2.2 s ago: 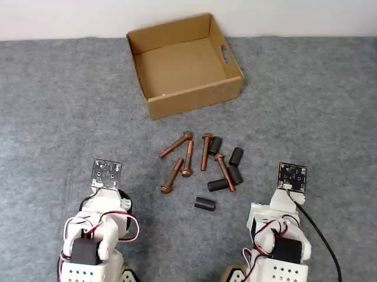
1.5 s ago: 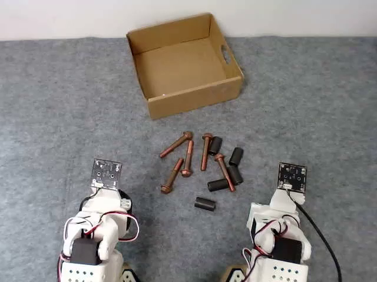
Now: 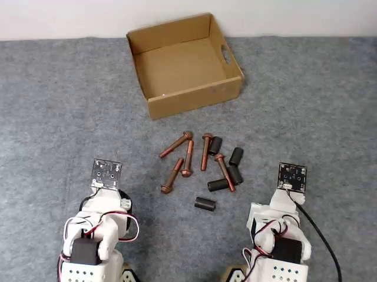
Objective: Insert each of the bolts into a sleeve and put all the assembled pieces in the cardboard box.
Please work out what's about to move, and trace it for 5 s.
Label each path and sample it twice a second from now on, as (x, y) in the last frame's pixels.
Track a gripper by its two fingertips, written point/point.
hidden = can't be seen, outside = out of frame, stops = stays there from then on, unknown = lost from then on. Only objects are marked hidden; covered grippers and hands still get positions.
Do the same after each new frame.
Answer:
left gripper: (113, 189)/(118, 190) (113, 189)/(118, 190) (113, 189)/(118, 190) (113, 189)/(118, 190) (113, 189)/(118, 190) (113, 189)/(118, 190) (113, 189)/(118, 190) (113, 189)/(118, 190) (113, 189)/(118, 190) (114, 185)/(119, 186) (117, 175)/(122, 176)
right gripper: (276, 207)/(270, 206) (270, 203)/(264, 202) (264, 192)/(257, 191) (257, 181)/(247, 182) (246, 171)/(230, 176) (240, 172)/(224, 177) (242, 172)/(230, 177) (246, 175)/(236, 179) (255, 181)/(244, 183) (264, 188)/(253, 188) (275, 197)/(264, 195)

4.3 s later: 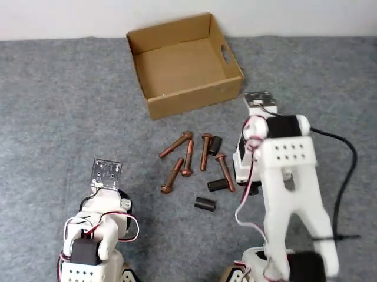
copper bolt: (177, 144) (177, 144) (177, 144) (177, 144) (177, 144) (177, 144) (177, 144) (177, 144) (178, 143) hidden (169, 149)
left gripper: (113, 189)/(118, 190) (116, 179)/(121, 180) (119, 170)/(124, 170) (125, 160)/(130, 161) (142, 144)/(149, 147) (167, 131)/(176, 139) (172, 133)/(183, 141) (176, 135)/(184, 142) (178, 133)/(184, 138) (178, 120)/(183, 125) (174, 135)/(180, 140)
right gripper: (260, 184)/(249, 186) (270, 193)/(260, 192) (281, 202)/(270, 198) (285, 206)/(274, 200) (285, 206)/(274, 200) (285, 206)/(274, 200) (285, 206)/(274, 200) (285, 206)/(274, 200) (285, 206)/(274, 200) (285, 206)/(274, 200) (285, 200)/(273, 197)

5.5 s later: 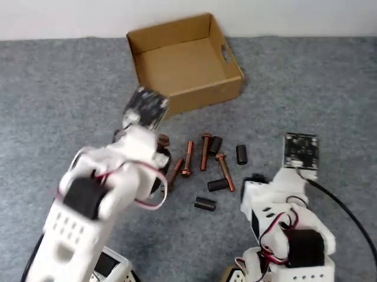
black sleeve: (258, 180) (210, 171) (195, 173) (183, 172) (181, 173) (181, 174) hidden hidden hidden hidden hidden
copper bolt: (154, 157) (146, 153) (145, 143) (160, 147) (161, 147) (168, 157) (181, 167) (199, 142) (218, 118) (229, 103) hidden
left gripper: (154, 146)/(164, 150) (136, 146)/(149, 146) (131, 138)/(145, 134) (147, 141)/(160, 139) (148, 139)/(162, 136) (157, 149)/(170, 148) (164, 165)/(176, 165) (144, 168)/(153, 168) (123, 171)/(130, 171) (110, 173)/(115, 173) (107, 174)/(113, 174)
right gripper: (265, 180)/(252, 180) (217, 169)/(203, 173) (201, 169)/(188, 176) (189, 167)/(176, 176) (188, 169)/(174, 177) (188, 169)/(174, 178) (191, 165)/(178, 173) (208, 142)/(196, 148) (225, 119)/(213, 122) (233, 102)/(221, 104) (225, 95)/(214, 97)

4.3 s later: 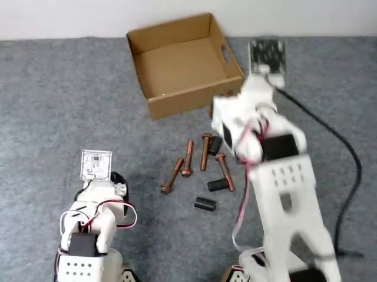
copper bolt: (229, 103) hidden hidden hidden hidden (208, 84) stops
right gripper: (236, 105)/(224, 107) (228, 98)/(217, 100) (221, 91)/(210, 93) (213, 84)/(203, 86) (220, 84)/(207, 86) (228, 104)/(215, 106) (244, 135)/(230, 136) (246, 145)/(233, 147) (248, 153)/(236, 154) (250, 148)/(240, 149) (260, 147)/(249, 146)

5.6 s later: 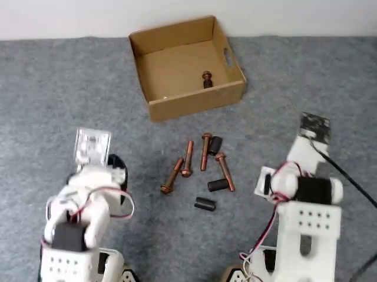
black sleeve: hidden hidden hidden (281, 193) (281, 193) (280, 193) (274, 192) (268, 193) (240, 194) (212, 196) (190, 198)
copper bolt: (206, 151) (206, 151) (206, 151) (206, 151) (205, 151) (204, 151) (201, 140) (201, 122) (184, 137) (168, 152) (156, 162)
left gripper: (109, 155)/(114, 156) (152, 143)/(162, 144) (187, 136)/(200, 138) (200, 138)/(215, 140) (201, 142)/(213, 144) (201, 145)/(208, 145) (198, 133)/(205, 133) (197, 114)/(205, 115) (179, 129)/(189, 131) (161, 145)/(172, 147) (146, 155)/(159, 155)
right gripper: (288, 189)/(277, 185) (286, 195)/(275, 191) (286, 197)/(274, 193) (287, 196)/(275, 192) (287, 196)/(275, 192) (286, 196)/(274, 192) (280, 195)/(268, 192) (274, 195)/(262, 192) (246, 194)/(234, 196) (218, 194)/(206, 199) (196, 193)/(184, 202)

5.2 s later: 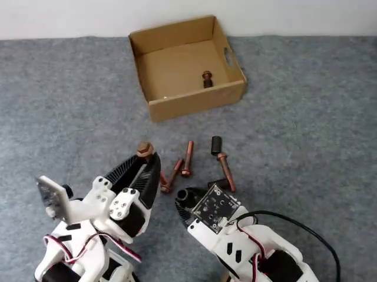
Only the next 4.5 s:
copper bolt: (153, 163) (169, 166) (175, 175) (179, 182) (182, 189) (185, 194) hidden hidden (208, 55) hidden
left gripper: (143, 156)/(156, 155) (158, 159)/(172, 159) (165, 167)/(178, 167) (163, 168)/(181, 174) (160, 170)/(184, 180) (155, 171)/(181, 185) (138, 173)/(154, 181) (121, 175)/(128, 177) (117, 175)/(123, 176) (117, 175)/(123, 176)
right gripper: (191, 193)/(178, 202) (191, 193)/(178, 202) (191, 192)/(179, 202) (192, 192)/(179, 202) (192, 192)/(180, 202) (196, 185)/(183, 194) (211, 150)/(199, 156) (227, 115)/(215, 118) (217, 68)/(206, 71) (205, 74)/(195, 76)

